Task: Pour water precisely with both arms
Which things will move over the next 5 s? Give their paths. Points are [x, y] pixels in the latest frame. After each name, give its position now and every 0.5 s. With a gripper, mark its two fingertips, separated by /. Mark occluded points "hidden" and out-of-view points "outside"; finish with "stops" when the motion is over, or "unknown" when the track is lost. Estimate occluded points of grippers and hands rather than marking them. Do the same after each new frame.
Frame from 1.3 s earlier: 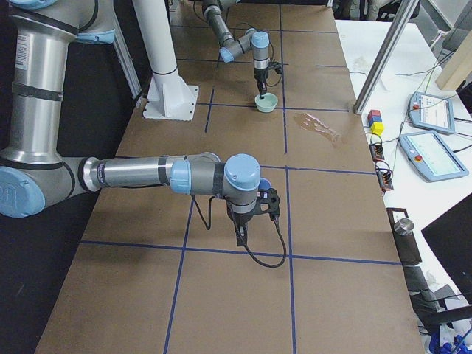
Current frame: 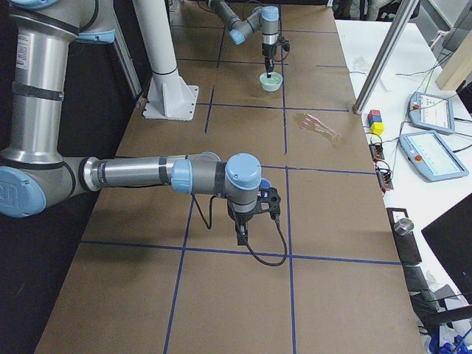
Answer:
pale green bowl: [271, 81] [274, 57] [275, 39] [271, 34] [268, 29] [266, 32] [265, 36] [264, 39] stops
robot's left gripper: [270, 79]/[270, 79] [275, 54]/[275, 55] [275, 33]/[275, 33] [269, 24]/[269, 24] [267, 25]/[267, 25] [268, 30]/[268, 31] [265, 36]/[265, 36] [264, 38]/[264, 39] [265, 38]/[265, 40] [269, 31]/[268, 35] [275, 13]/[273, 19]

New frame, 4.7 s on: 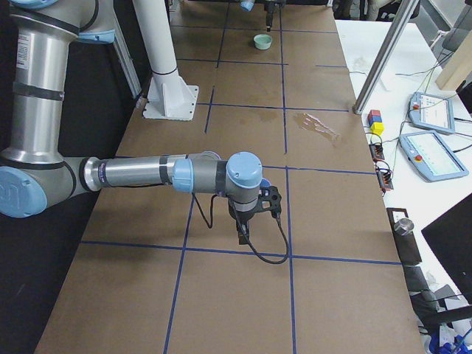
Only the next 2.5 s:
robot's left gripper: [271, 27]/[269, 31] [275, 5]/[273, 11] outside/[270, 0] outside/[267, 0] outside/[265, 1] outside/[262, 2]

